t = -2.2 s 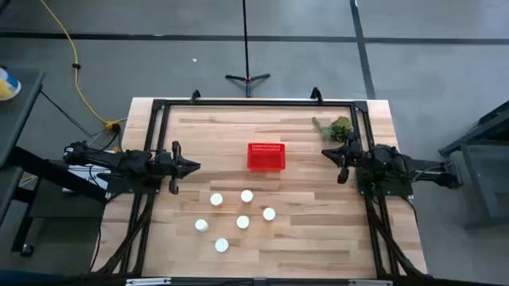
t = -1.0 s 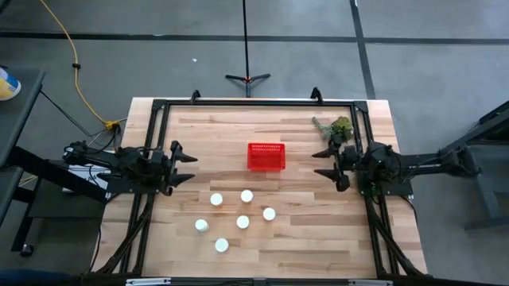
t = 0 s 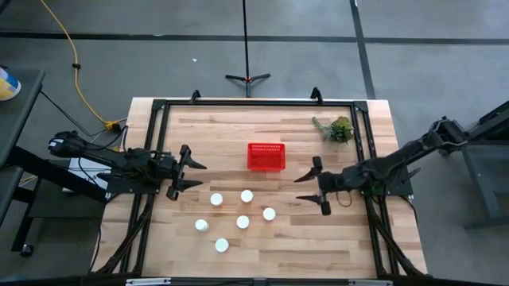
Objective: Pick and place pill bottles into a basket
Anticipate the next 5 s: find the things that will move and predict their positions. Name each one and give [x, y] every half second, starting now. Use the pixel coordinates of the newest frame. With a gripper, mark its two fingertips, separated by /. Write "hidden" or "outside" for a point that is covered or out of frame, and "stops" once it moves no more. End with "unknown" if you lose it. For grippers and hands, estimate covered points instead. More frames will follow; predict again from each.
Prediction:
robot's right gripper: [296, 198]/[294, 184] [282, 217]/[280, 203] [273, 219]/[272, 206] [271, 223]/[269, 207] [271, 224]/[268, 207] [270, 223]/[267, 206] stops

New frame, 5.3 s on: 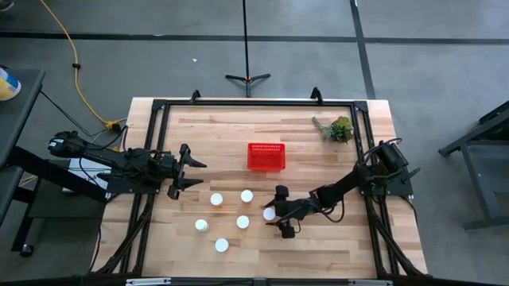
white-capped pill bottle: [269, 215] [269, 214] [266, 206] [266, 169] [271, 151] stops
robot's right gripper: [266, 224]/[264, 208] [265, 220]/[264, 211] [262, 211]/[261, 202] [261, 174]/[263, 165] [267, 153]/[271, 145] [268, 154]/[271, 146] [269, 155]/[273, 147] [269, 151]/[273, 145] [268, 153]/[272, 146] stops

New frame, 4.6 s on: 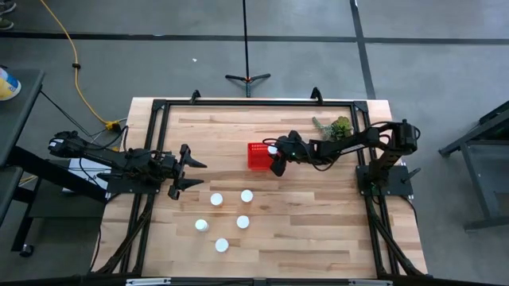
robot's right gripper: [269, 155]/[273, 148] [269, 157]/[274, 148] [268, 157]/[273, 148] [267, 155]/[272, 145] [266, 193]/[266, 181] [258, 207]/[257, 190] [247, 206]/[246, 189] stops

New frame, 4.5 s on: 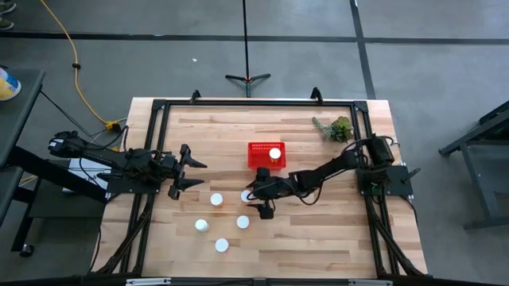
white-capped pill bottle: [247, 197] [247, 197] [247, 197] [247, 196] [247, 185] [252, 171] [259, 156] [261, 153] [262, 154] [261, 156] [261, 158]
robot's right gripper: [247, 205]/[246, 189] [245, 205]/[245, 189] [245, 204]/[245, 189] [245, 202]/[245, 191] [244, 191]/[244, 180] [252, 166]/[255, 155] [258, 156]/[262, 147] [258, 154]/[263, 145] [259, 158]/[262, 149] [258, 163]/[261, 154] [258, 164]/[261, 155]

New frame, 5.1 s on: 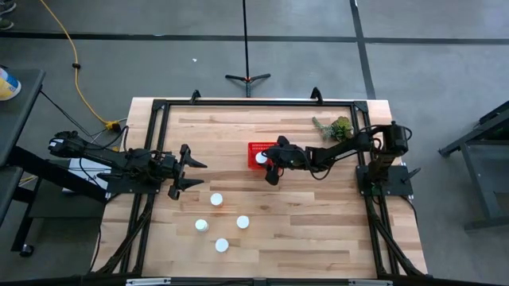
robot's left gripper: [207, 166]/[204, 182] [207, 166]/[204, 182] [207, 166]/[204, 182] [207, 166]/[204, 182] [207, 166]/[204, 182] [208, 169]/[204, 184] [208, 168]/[204, 184] [208, 168]/[204, 184] [208, 166]/[205, 182] [216, 166]/[213, 186] [221, 178]/[216, 196]
robot's right gripper: [258, 164]/[261, 154] [258, 164]/[262, 154] [258, 164]/[262, 153] [260, 163]/[263, 151] [276, 190]/[276, 175] [288, 196]/[289, 183] [304, 205]/[301, 196] [320, 201]/[314, 193] [309, 182]/[306, 174] [307, 176]/[306, 168] [307, 176]/[305, 169]

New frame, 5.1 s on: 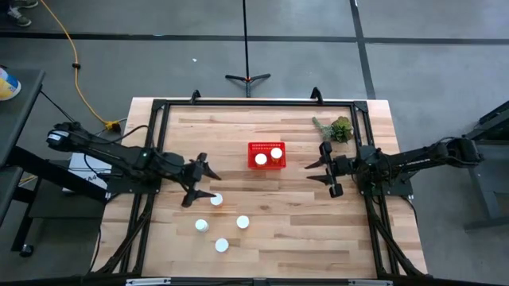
robot's left gripper: [221, 179]/[217, 197] [221, 194]/[215, 211] [221, 193]/[217, 210] [219, 190]/[216, 207] [220, 190]/[217, 207] [224, 192]/[221, 209] [221, 191]/[218, 208] [221, 192]/[218, 209] [221, 192]/[219, 209] [221, 195]/[218, 208] [228, 193]/[225, 205]

